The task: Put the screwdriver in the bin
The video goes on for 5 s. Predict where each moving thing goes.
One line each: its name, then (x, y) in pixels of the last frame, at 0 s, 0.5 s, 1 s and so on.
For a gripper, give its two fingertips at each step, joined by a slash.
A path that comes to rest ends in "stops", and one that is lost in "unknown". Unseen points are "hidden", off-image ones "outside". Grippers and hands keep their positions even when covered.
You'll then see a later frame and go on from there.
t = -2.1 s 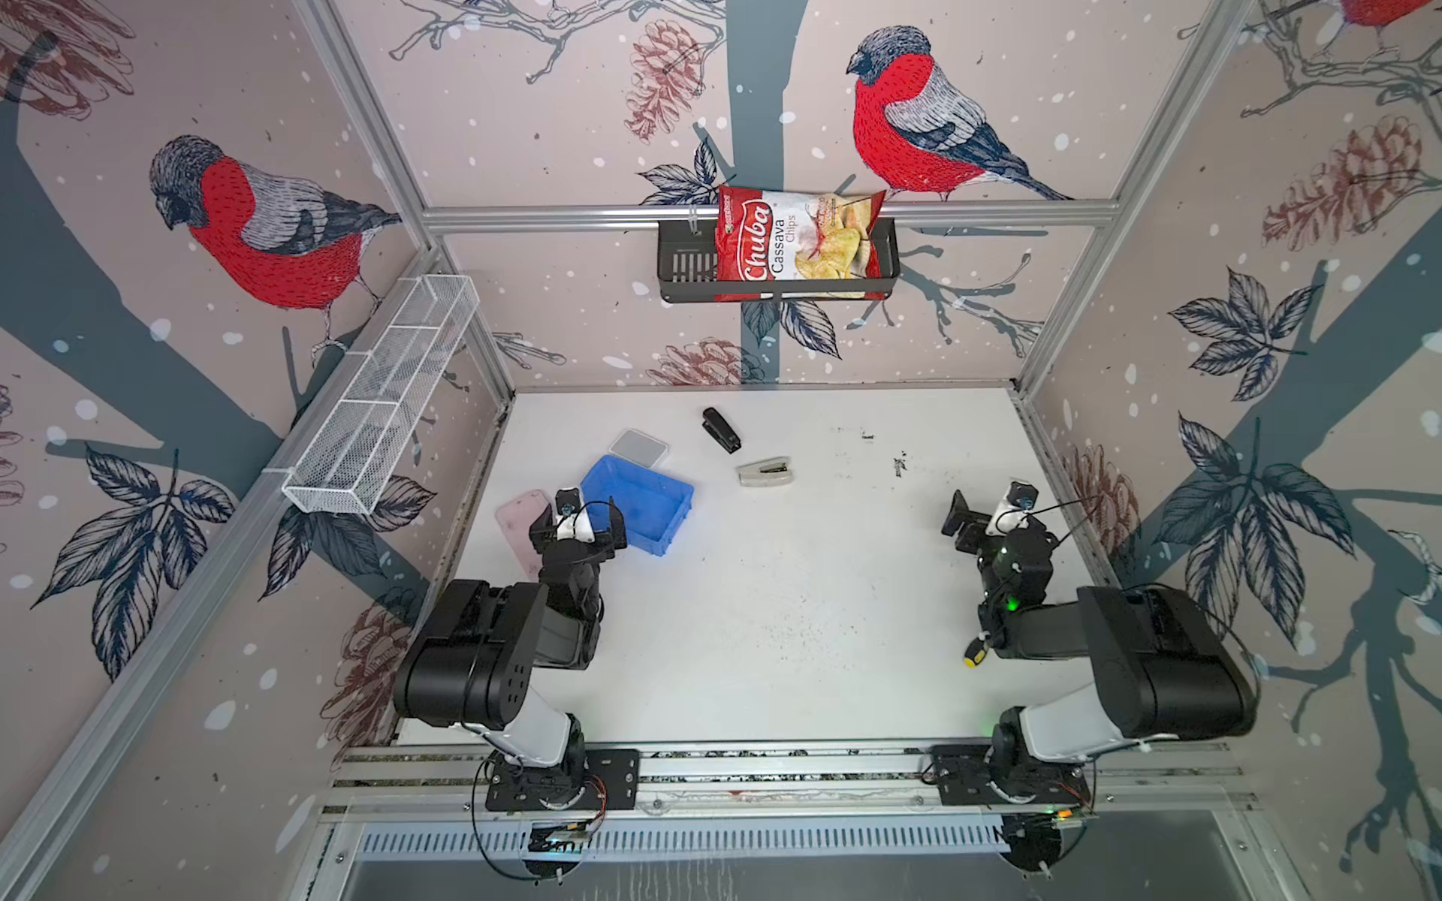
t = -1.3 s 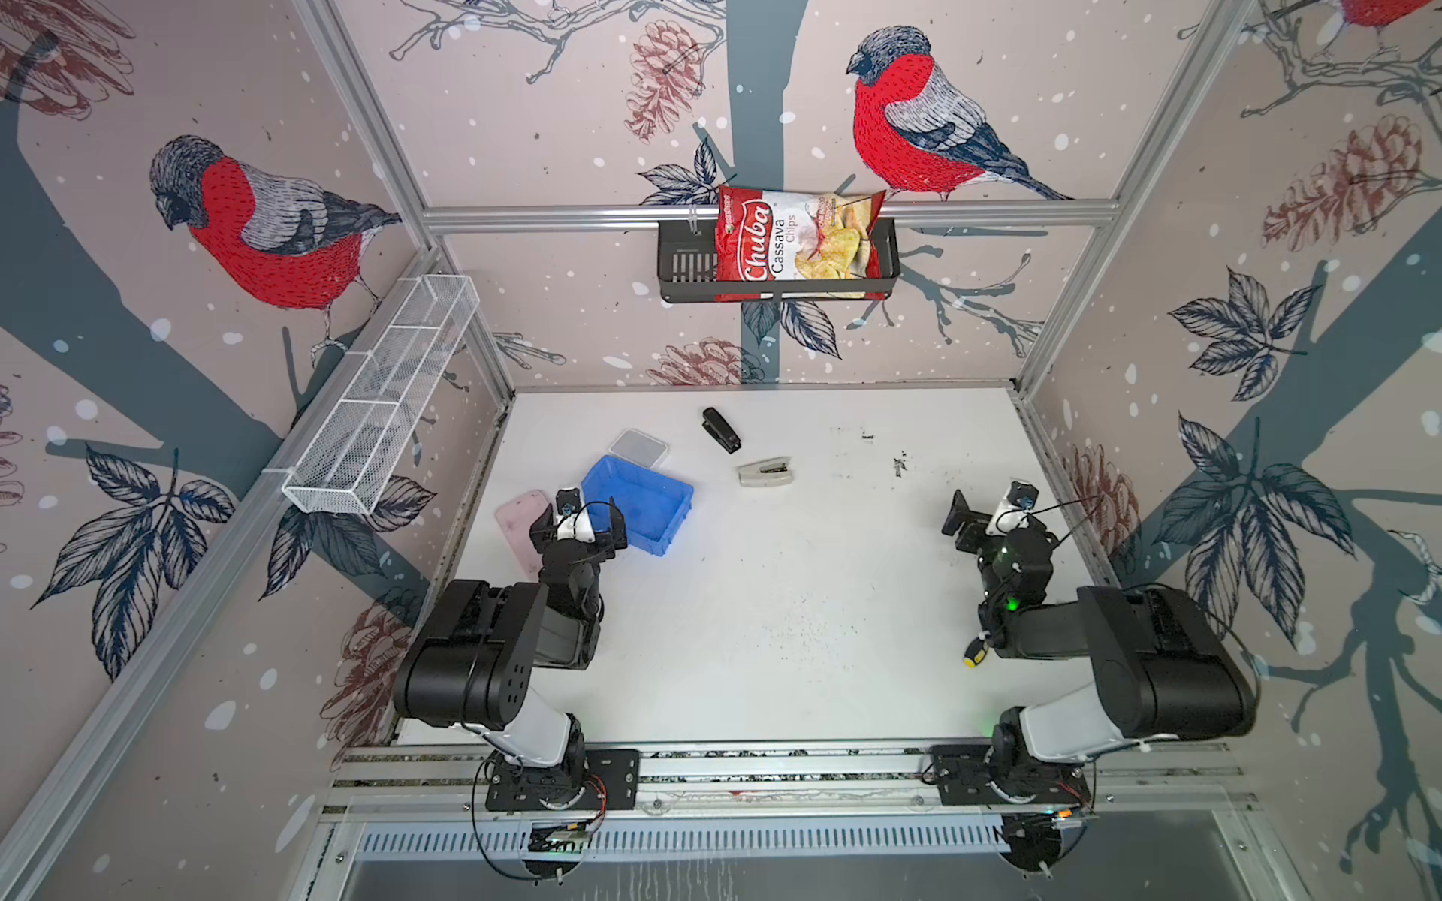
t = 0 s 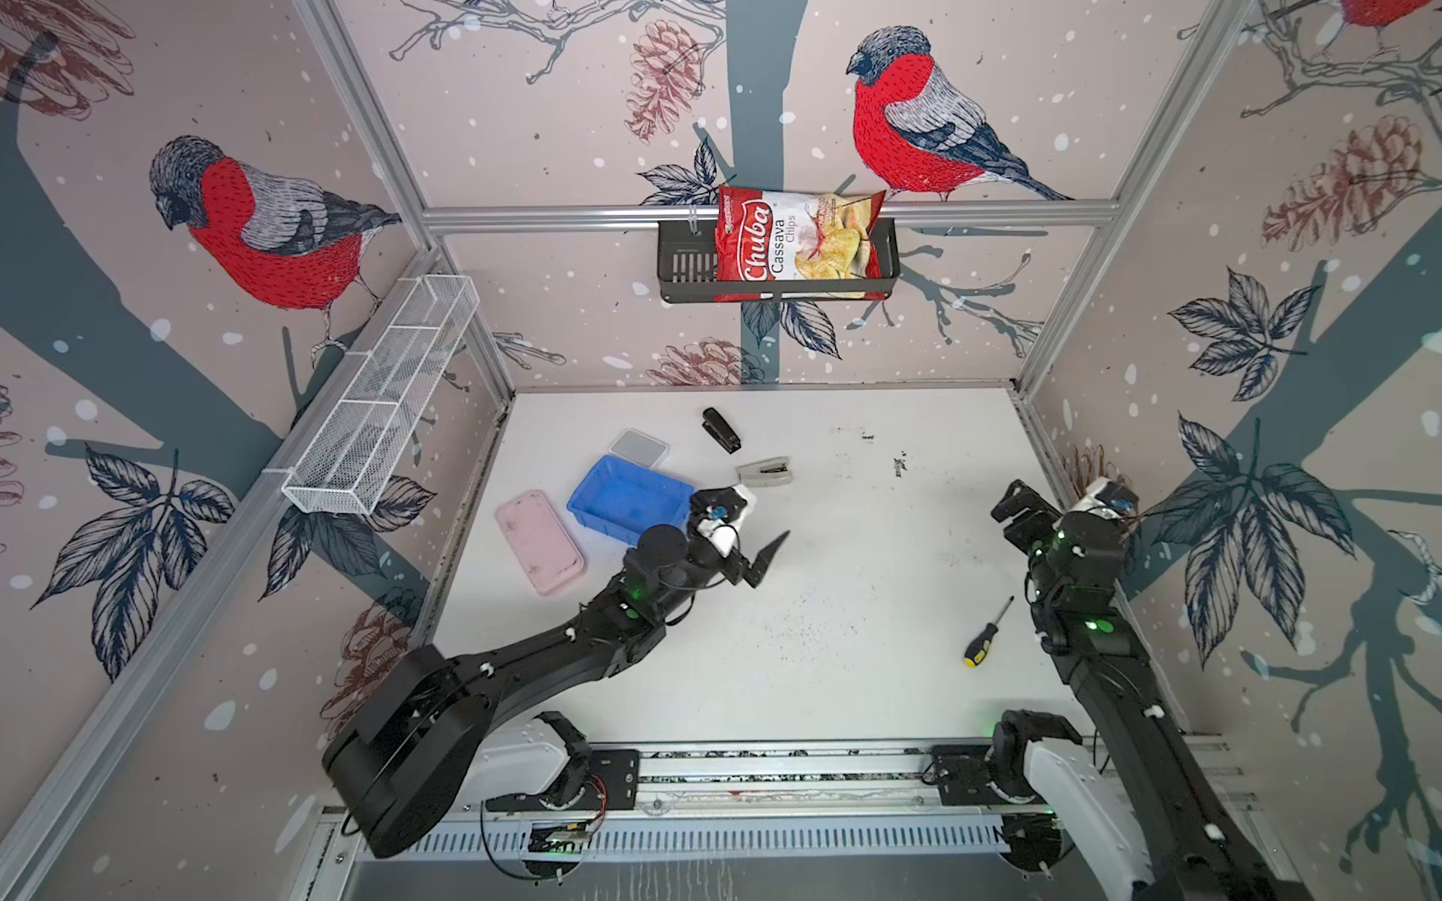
black and yellow screwdriver: (985, 635) (985, 635) (985, 635) (982, 633) (969, 619) (945, 592) (916, 544) (882, 495) (846, 487) (834, 495) (826, 503)
robot's left gripper: (742, 488)/(788, 532) (827, 529)/(854, 590) (824, 547)/(846, 611) (819, 545)/(842, 608) (818, 545)/(841, 608) (819, 546)/(844, 606) (816, 518)/(852, 565) (808, 501)/(844, 531) (818, 498)/(843, 519) (831, 500)/(842, 511) (837, 505)/(842, 510)
robot's right gripper: (1017, 483)/(1065, 521) (1012, 546)/(1054, 596) (974, 597)/(1011, 640) (981, 605)/(999, 625) (982, 605)/(985, 608) (964, 580)/(966, 582) (925, 515)/(928, 517) (875, 464)/(878, 463) (834, 463)/(836, 461) (819, 468)/(821, 465) (814, 473)/(816, 471)

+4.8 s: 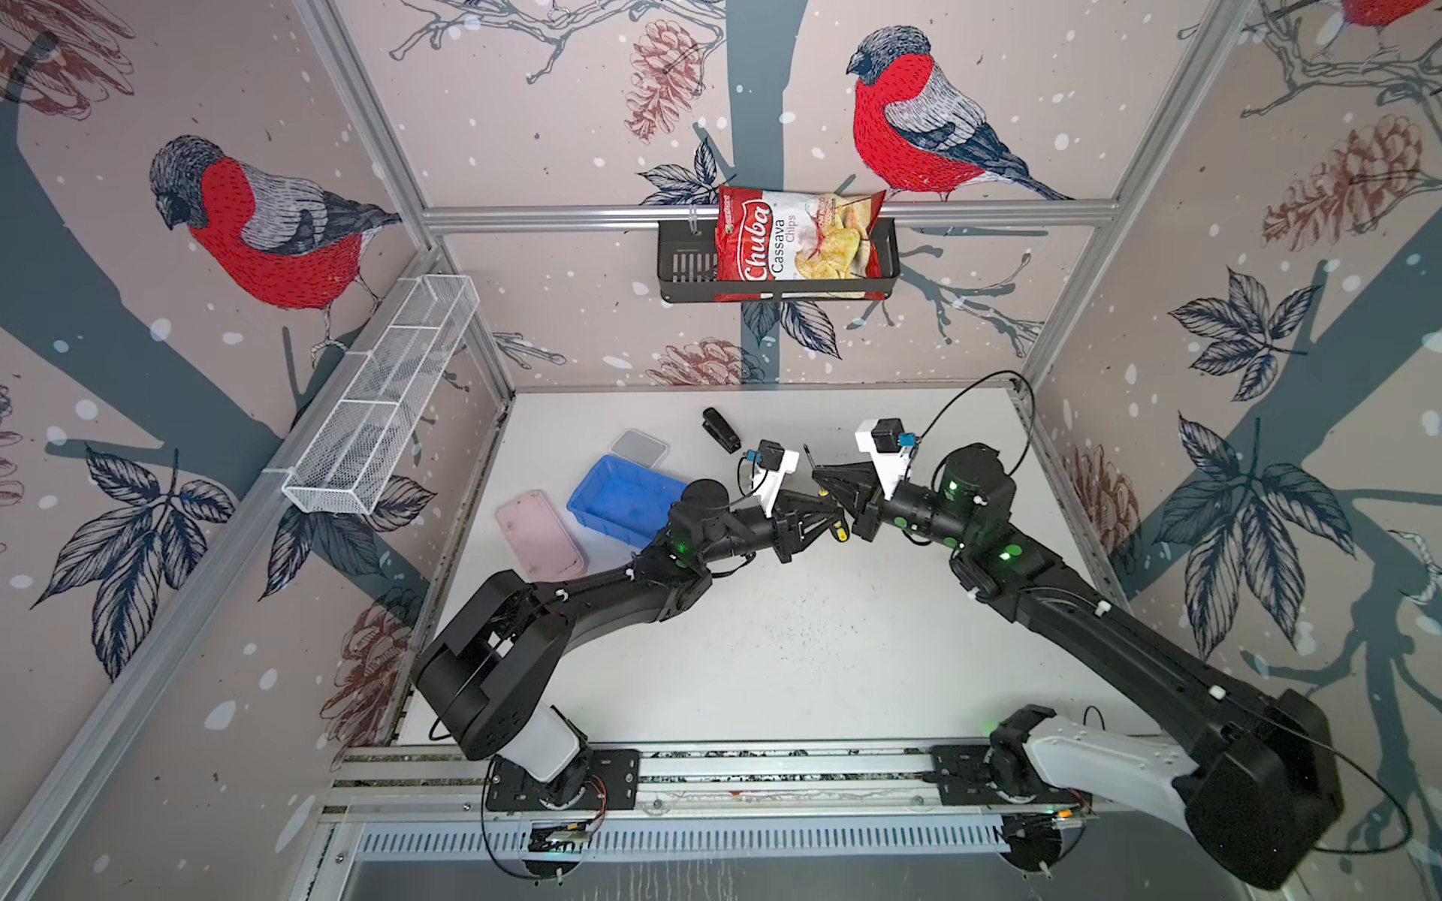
black and yellow screwdriver: (829, 502) (822, 505) (764, 489) (687, 475) hidden (644, 502) stops
robot's left gripper: (836, 504)/(842, 510) (831, 503)/(837, 509) (773, 487)/(780, 490) (688, 471)/(697, 469) (637, 480)/(645, 473) (643, 497)/(649, 490) (648, 506)/(654, 498) (635, 502)/(655, 479) (600, 483)/(643, 448) (563, 477)/(618, 458) (552, 519)/(611, 513)
robot's right gripper: (814, 473)/(816, 471) (807, 484)/(829, 452) (797, 496)/(828, 448) (756, 513)/(784, 459) (733, 525)/(760, 466) (728, 536)/(753, 476) (730, 536)/(756, 476) (742, 526)/(772, 469) (801, 489)/(843, 446) (917, 466)/(975, 458) (954, 506)/(1015, 514)

